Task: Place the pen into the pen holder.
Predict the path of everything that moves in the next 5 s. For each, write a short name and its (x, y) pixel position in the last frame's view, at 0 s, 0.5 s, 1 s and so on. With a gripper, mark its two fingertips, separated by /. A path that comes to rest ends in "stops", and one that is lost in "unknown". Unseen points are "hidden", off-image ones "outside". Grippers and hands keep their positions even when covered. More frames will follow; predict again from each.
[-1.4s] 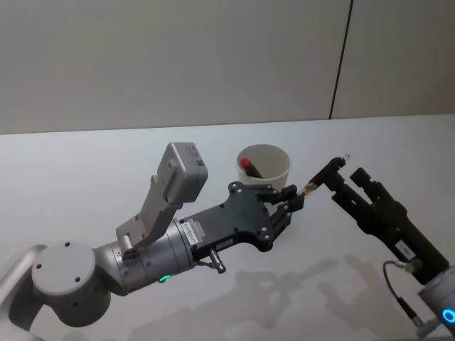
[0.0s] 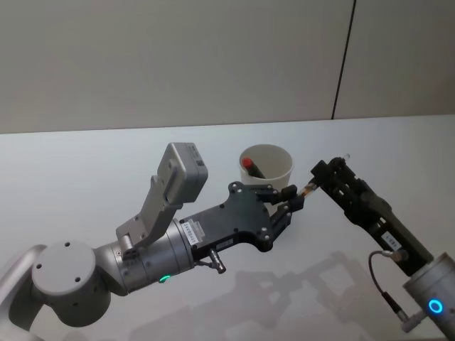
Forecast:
black pen with orange band: (314, 185) (314, 185) (314, 184) (315, 184) (318, 183) (325, 181) (331, 160) (337, 135) (342, 110) (330, 102) (319, 103)
robot's left gripper: (293, 194)/(298, 201) (293, 194)/(298, 201) (293, 194)/(298, 201) (293, 194)/(298, 202) (289, 183)/(308, 211) (282, 176)/(314, 220) stops
robot's right gripper: (317, 168)/(341, 170) (324, 165)/(337, 167) (333, 165)/(336, 165) (333, 164)/(337, 164) (334, 165)/(337, 165) (343, 158)/(348, 157) (363, 133)/(368, 131) (369, 103)/(374, 101) (363, 80)/(368, 77) (347, 74)/(352, 71) (335, 77)/(339, 74)

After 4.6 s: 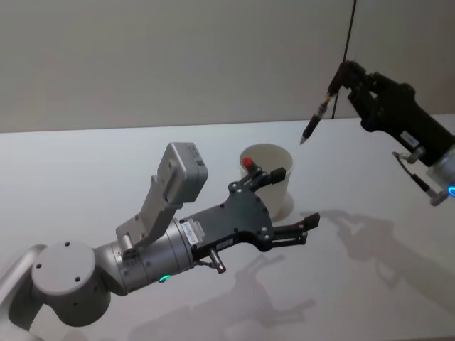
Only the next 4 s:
black pen with orange band: (327, 101) (317, 104) (308, 113) (298, 124) (285, 140) (271, 158) (266, 166) stops
robot's right gripper: (344, 75)/(348, 72) (334, 78)/(337, 76) (324, 87)/(328, 84) (311, 99)/(314, 96) (296, 108)/(309, 98) (291, 120)/(316, 100) (306, 128)/(333, 107) (326, 136)/(356, 113) (332, 138)/(362, 116)

